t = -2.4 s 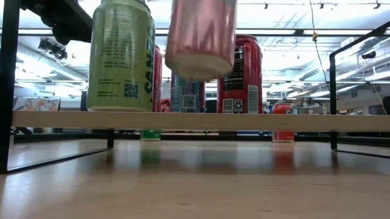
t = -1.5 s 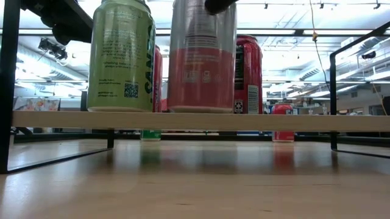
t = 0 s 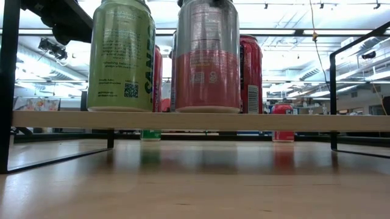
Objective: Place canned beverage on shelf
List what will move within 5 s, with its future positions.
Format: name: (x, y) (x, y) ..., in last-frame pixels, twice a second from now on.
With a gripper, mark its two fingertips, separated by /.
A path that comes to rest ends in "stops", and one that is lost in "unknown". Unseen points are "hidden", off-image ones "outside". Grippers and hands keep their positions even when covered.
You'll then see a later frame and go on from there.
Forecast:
silver and pink can: (207, 53) (202, 56) stops
bright red soda can: (283, 123) (283, 123) (283, 123) (283, 123) (283, 123) (283, 123) (283, 123) (283, 123) (281, 120) (278, 110) (275, 96)
robot's right gripper: outside/(182, 6) (209, 16)/(182, 14) outside (222, 38)/(222, 36) (242, 74)/(244, 70) (259, 89)/(273, 87) (273, 109)/(289, 109) (269, 120)/(285, 121) (271, 120)/(284, 121) (278, 112)/(273, 112) (280, 94)/(265, 94)

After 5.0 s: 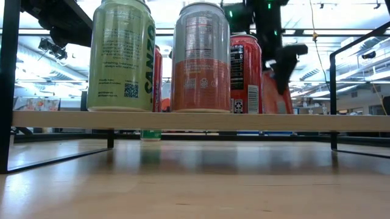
bright red soda can: (275, 96) (276, 53) (318, 46) (319, 19) (330, 29) (350, 50) (346, 53) stops
robot's left gripper: (101, 46)/(101, 38) (101, 46)/(101, 38) (101, 46)/(101, 38) (101, 46)/(101, 38) (106, 21)/(103, 5) (111, 22)/(108, 4) (116, 19)/(115, 1) (117, 17)/outside stops
robot's right gripper: (280, 94)/(265, 94) (284, 49)/(259, 56) (340, 39)/(293, 51) outside/(283, 8) (377, 10)/(290, 13) outside/(310, 45) (389, 38)/(306, 52) outside/(298, 52) outside/(294, 10) outside/(329, 28) outside/(358, 62)

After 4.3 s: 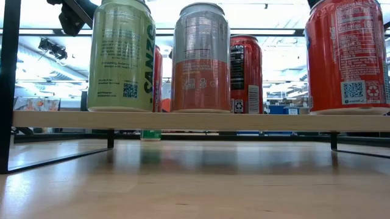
bright red soda can: (348, 54) (348, 54) (336, 55) (303, 57) (283, 59) stops
dark green soda can: (151, 122) (151, 122) (151, 122) (151, 122) (151, 122) (151, 122) (151, 122) (152, 122) (153, 122) (156, 121) (163, 119)
robot's left gripper: (117, 17)/outside (117, 16)/outside (117, 16)/outside (117, 16)/outside (117, 16)/outside (128, 35)/(132, 24) (129, 64)/(137, 61) (139, 92)/(149, 89) (145, 105)/(154, 106) (153, 114)/(163, 114) (160, 111)/(167, 110)
robot's right gripper: outside/(318, 20) outside/(347, 46) (385, 48)/(347, 65) (337, 49)/(316, 64) (319, 54)/(302, 68) (304, 58)/(291, 65) (247, 71)/(243, 71) (239, 79)/(237, 81) (229, 72)/(227, 75) stops

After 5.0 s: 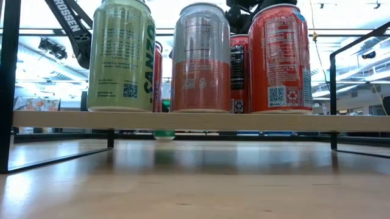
dark green soda can: (163, 119) hidden hidden hidden (218, 116) (218, 118) (218, 119) (218, 119) (218, 119) (220, 119) (225, 119)
robot's left gripper: (161, 111)/(168, 110) (181, 98)/(187, 97) (196, 86)/(205, 80) (214, 92)/(228, 87) (211, 107)/(226, 103) (211, 105)/(228, 101) (205, 66)/(220, 58) (186, 47)/(200, 38) (173, 46)/(186, 39) (164, 44)/(176, 37) (164, 44)/(176, 38)
robot's right gripper: (228, 72)/(227, 75) (236, 73)/(234, 74) (245, 83)/(245, 83) (261, 66)/(260, 69) (263, 68)/(261, 72) (264, 66)/(261, 70) (250, 58)/(248, 63) (223, 73)/(225, 77) (210, 94)/(215, 95) (214, 106)/(212, 105) (229, 108)/(213, 104)

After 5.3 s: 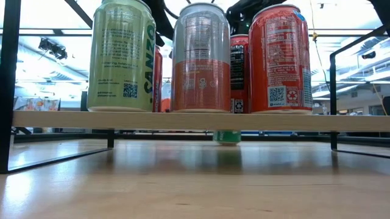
robot's right gripper: (233, 110)/(218, 106) (229, 99)/(215, 95) (215, 77)/(221, 83) (223, 101)/(233, 103) (229, 104)/(231, 107) (241, 108)/(226, 105) (241, 109)/(225, 103) (235, 98)/(219, 93) (228, 77)/(221, 79) (226, 86)/(224, 89) (226, 117)/(224, 117)

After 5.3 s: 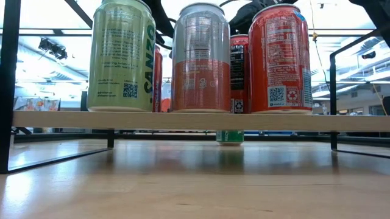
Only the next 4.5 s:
dark green soda can: (230, 119) hidden (253, 53) hidden hidden (300, 61) (299, 73) (305, 72) (317, 74) (329, 71)
robot's right gripper: (228, 120)/(226, 120) (238, 88)/(233, 91) (252, 52)/(242, 61) (254, 52)/(256, 65) (265, 51)/(261, 64) (319, 62)/(279, 70) (320, 81)/(276, 80) (322, 78)/(277, 76) (331, 88)/(287, 86) (345, 82)/(295, 81)

